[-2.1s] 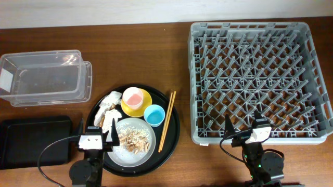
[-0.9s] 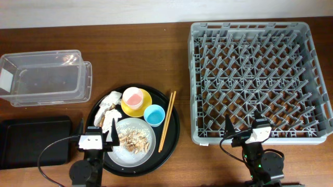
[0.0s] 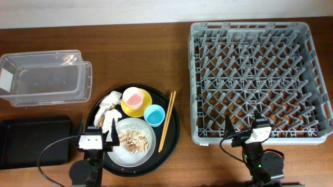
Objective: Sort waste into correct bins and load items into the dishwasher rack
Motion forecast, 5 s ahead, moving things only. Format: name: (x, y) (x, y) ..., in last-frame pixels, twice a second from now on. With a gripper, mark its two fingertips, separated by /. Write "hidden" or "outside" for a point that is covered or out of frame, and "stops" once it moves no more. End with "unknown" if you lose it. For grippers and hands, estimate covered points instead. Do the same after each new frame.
crumpled white napkin: (110, 120) (110, 120) (110, 120) (110, 120) (110, 120) (110, 120) (109, 120) (106, 116) (71, 63) (68, 76) (68, 76)
brown and gold wrapper: (102, 122) (102, 122) (102, 122) (102, 122) (100, 127) (98, 130) (98, 130) (106, 127) (68, 74) hidden (42, 90)
left gripper: (81, 120)/(113, 119) (102, 122)/(129, 129) (124, 124)/(144, 139) (117, 131)/(136, 139) (113, 113)/(121, 127) (113, 104)/(114, 120) (110, 104)/(111, 116) (107, 102)/(109, 111) (62, 69)/(68, 77) (50, 75)/(56, 84) (103, 100)/(107, 111)

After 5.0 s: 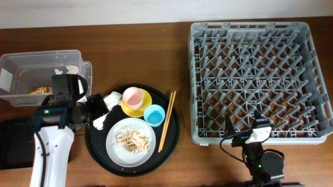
long twisted white napkin: (106, 110) (105, 105) (93, 87) (67, 79) (65, 80) (63, 82) stops
blue cup: (154, 115) (154, 116) (154, 117) (154, 117) (154, 117) (154, 117) (154, 117) (154, 117) (154, 117) (160, 114) (192, 102)
wooden chopstick: (168, 121) (168, 121) (168, 123) (168, 123) (168, 123) (168, 123) (168, 123) (168, 123) (172, 125) (175, 126) (169, 124)
left gripper: (102, 100)/(107, 112) (105, 97)/(107, 104) (91, 78)/(94, 86) (68, 68)/(71, 76) (71, 88)/(70, 99) (73, 108)/(68, 122) (74, 121)/(67, 136) stops
right gripper: (227, 116)/(257, 112) (227, 116)/(257, 112) (227, 116)/(257, 112) (227, 116)/(257, 112) (227, 116)/(257, 112) (227, 116)/(257, 112) (206, 116)/(227, 109) (154, 117)/(152, 103) (143, 120)/(143, 109) (152, 119)/(158, 111) (202, 98)/(205, 90)

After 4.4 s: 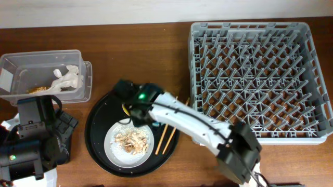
blue cup: (154, 117) (186, 104) (217, 92) (236, 84) stops
wooden chopstick: (176, 126) (170, 124) (165, 123) (162, 122) (162, 122) (162, 122) (162, 122) (162, 122) (162, 122) (166, 123) (213, 82)
wooden chopstick: (166, 125) (164, 124) (161, 123) (160, 123) stops
right gripper: (142, 124)/(149, 115) (192, 103)/(195, 94) (242, 82)/(242, 73) (246, 77)/(246, 69) (183, 98)/(186, 90) (136, 114)/(142, 107) (155, 115)/(162, 112) (162, 115)/(169, 113) (161, 115)/(169, 113) (165, 118)/(170, 117) (211, 77)/(215, 76)

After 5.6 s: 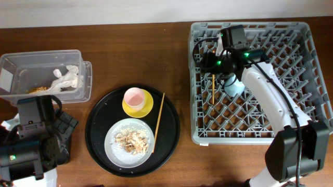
wooden chopstick: (213, 77) (217, 74) (220, 72) hidden (209, 80) stops
wooden chopstick: (158, 123) (158, 123) (158, 123) (158, 123) (158, 123) (158, 123) (163, 120) (220, 76) (221, 73) (214, 77) (209, 79)
left gripper: (74, 121)/(67, 136) (74, 121)/(67, 136) (74, 121)/(67, 136) (74, 121)/(67, 136) (74, 121)/(67, 136) (74, 121)/(67, 136) (74, 121)/(67, 136) (74, 121)/(67, 136) (97, 127)/(92, 142) (122, 134)/(121, 150) (143, 140)/(145, 153)
right gripper: (211, 68)/(215, 67) (215, 55)/(220, 55) (211, 54)/(215, 52) (187, 87)/(186, 77) (202, 114)/(199, 97) (167, 114)/(167, 103) (163, 112)/(168, 111) (218, 68)/(222, 68) (237, 69)/(242, 64) (251, 76)/(256, 66) (261, 82)/(266, 68)

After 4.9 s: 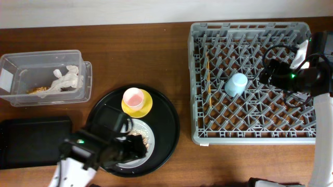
light grey plate: (130, 143) (130, 143) (114, 139) (88, 131) (46, 119) (49, 117) (50, 117) (83, 129) (132, 154) (134, 149) (135, 146)
food scraps with rice: (132, 141) (132, 141) (116, 137) (89, 129) (46, 132) (48, 144) stops
left gripper: (141, 139)/(143, 155) (150, 141)/(151, 149) (139, 133)/(141, 138) (114, 121)/(117, 125) (50, 99)/(52, 103) (34, 102)/(36, 106) (33, 102)/(34, 106) (80, 112)/(78, 118) (140, 140)/(138, 147) (102, 124)/(96, 136) (79, 115)/(70, 129)

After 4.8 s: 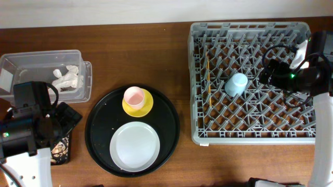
pink cup: (134, 98) (134, 98) (134, 98) (134, 98) (134, 98) (134, 98) (134, 98) hidden (134, 98) (134, 99) (181, 69)
left gripper: (79, 115)/(70, 129) (79, 115)/(70, 129) (76, 115)/(68, 129) (72, 116)/(63, 130) stops
right gripper: (261, 82)/(266, 68) (261, 82)/(266, 68) (261, 82)/(266, 68) (261, 82)/(266, 68) (244, 86)/(247, 72) (199, 97)/(201, 83) (155, 108)/(154, 94) (128, 110)/(125, 97) (125, 108)/(130, 98) (125, 106)/(131, 100) (183, 73)/(183, 65)

